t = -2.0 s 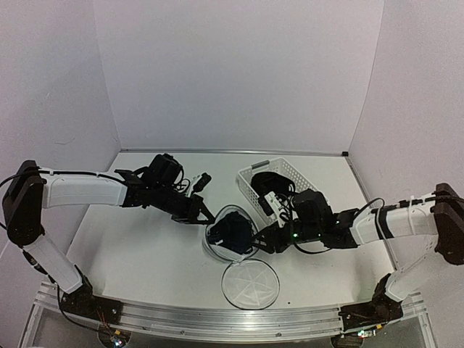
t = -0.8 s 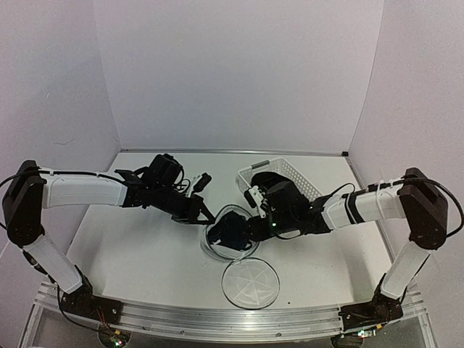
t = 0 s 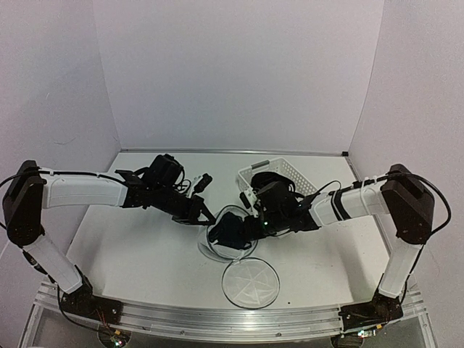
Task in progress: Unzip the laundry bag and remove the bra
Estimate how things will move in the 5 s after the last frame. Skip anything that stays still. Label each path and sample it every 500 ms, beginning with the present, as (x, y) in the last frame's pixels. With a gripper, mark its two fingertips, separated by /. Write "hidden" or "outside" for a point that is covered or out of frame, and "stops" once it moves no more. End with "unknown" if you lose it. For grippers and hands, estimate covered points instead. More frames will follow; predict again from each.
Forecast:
white mesh laundry bag: (240, 258) (241, 257) (235, 253) (228, 252) (220, 249) stops
navy lace bra: (230, 231) (234, 228) (237, 226) (233, 222) (229, 207) (256, 172) (288, 151) (277, 149) (282, 171) (282, 196) (285, 201)
robot's left gripper: (214, 222)/(215, 222) (210, 218)/(211, 218) (201, 202)/(201, 202) (202, 194)/(202, 194) (203, 200)/(204, 200) (203, 200)/(203, 200) (201, 203)/(202, 203) (199, 207)/(200, 207) stops
robot's right gripper: (239, 234)/(239, 234) (243, 225)/(243, 225) (246, 225)/(246, 225) (245, 225)/(245, 224) (248, 189)/(249, 188) (278, 141)/(279, 141) (310, 101)/(311, 101) (302, 111)/(303, 111) (304, 137)/(305, 137) (290, 183)/(298, 182) (286, 181)/(299, 180)

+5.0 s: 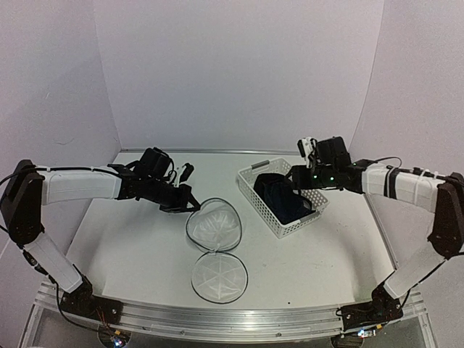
white mesh laundry bag: (217, 251) (217, 251) (215, 252) (215, 253) (212, 255) (210, 249) (210, 235) (212, 227) (212, 224) (211, 220) (210, 214)
robot's left gripper: (199, 208)/(199, 208) (197, 207)/(198, 207) (194, 211)/(194, 211) (191, 214)/(192, 214) (192, 215)/(192, 215) (187, 215)/(192, 215) (166, 193)/(182, 193) (169, 229)/(182, 224) (175, 237)/(184, 226) (182, 231)/(185, 216) (186, 222)/(183, 207)
robot's right gripper: (285, 179)/(298, 179) (261, 215)/(269, 212) (237, 257)/(247, 254) (235, 262)/(244, 260) (236, 266)/(236, 266) (234, 254)/(234, 254) (231, 236)/(231, 237) (216, 209)/(216, 209) (211, 198)/(211, 199) (213, 191)/(213, 191) (214, 185)/(214, 186)

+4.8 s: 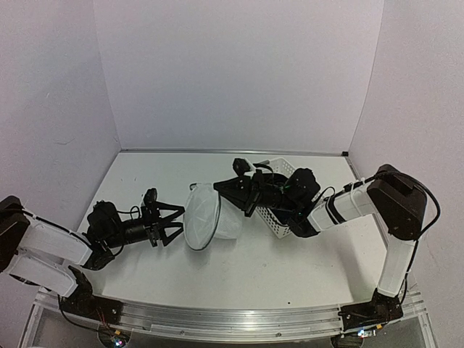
white mesh laundry bag: (211, 217) (208, 209) (198, 210) (199, 218) (203, 209) (212, 199) (213, 214) (211, 218) (210, 219) (209, 218) (208, 213)
robot's left gripper: (186, 224)/(183, 209) (187, 219)/(181, 207) (180, 206)/(176, 203) (183, 211)/(183, 210) (188, 191)/(188, 190) (203, 180)/(202, 179) (198, 220)/(198, 219) (193, 230)/(193, 229) (193, 229)/(193, 229) (192, 231)/(191, 230) (186, 230)/(181, 213)
robot's right gripper: (214, 187)/(214, 188) (214, 179)/(214, 179) (220, 187)/(220, 187) (233, 206)/(231, 210) (248, 211)/(245, 217) (257, 213)/(259, 209) (256, 239)/(262, 220) (233, 264)/(236, 239) (214, 265)/(215, 243) (209, 245)/(210, 244) (211, 236)/(212, 235)

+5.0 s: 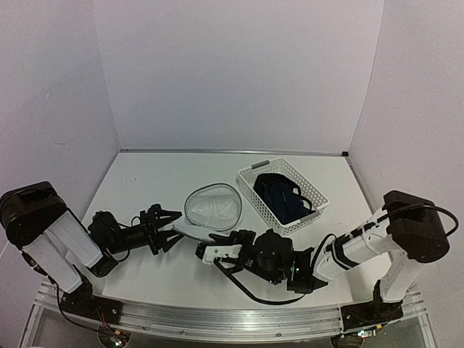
white mesh laundry bag: (208, 213) (208, 198) (203, 199) (212, 209) (215, 212) (215, 213) (215, 214) (216, 214) (215, 217) (212, 227) (209, 239)
robot's left gripper: (186, 230)/(181, 213) (173, 210)/(165, 195) (170, 205)/(168, 191) (171, 207)/(171, 195) (172, 210)/(173, 197) (173, 210)/(175, 197) (174, 209)/(176, 197) (174, 209)/(176, 196) (173, 208)/(174, 195) stops
robot's right gripper: (211, 236)/(212, 235) (212, 189)/(213, 188) (210, 184)/(211, 184) (219, 203)/(221, 203) (218, 202)/(225, 204) (225, 179)/(234, 181) (213, 186)/(225, 180) (211, 196)/(223, 187) (217, 203)/(225, 199) (217, 211)/(220, 210) (210, 230)/(214, 228)

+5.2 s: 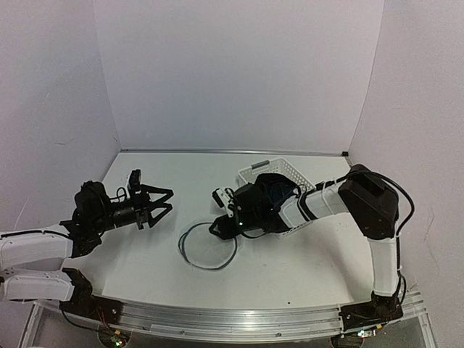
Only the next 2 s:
robot's left gripper: (170, 205)/(171, 192) (167, 206)/(169, 194) (163, 196)/(174, 184) (145, 172)/(166, 166) (120, 160)/(142, 154)
robot's right gripper: (211, 230)/(220, 226) (213, 202)/(228, 195) (250, 179)/(277, 172) (308, 179)/(337, 179) (330, 186)/(357, 191)

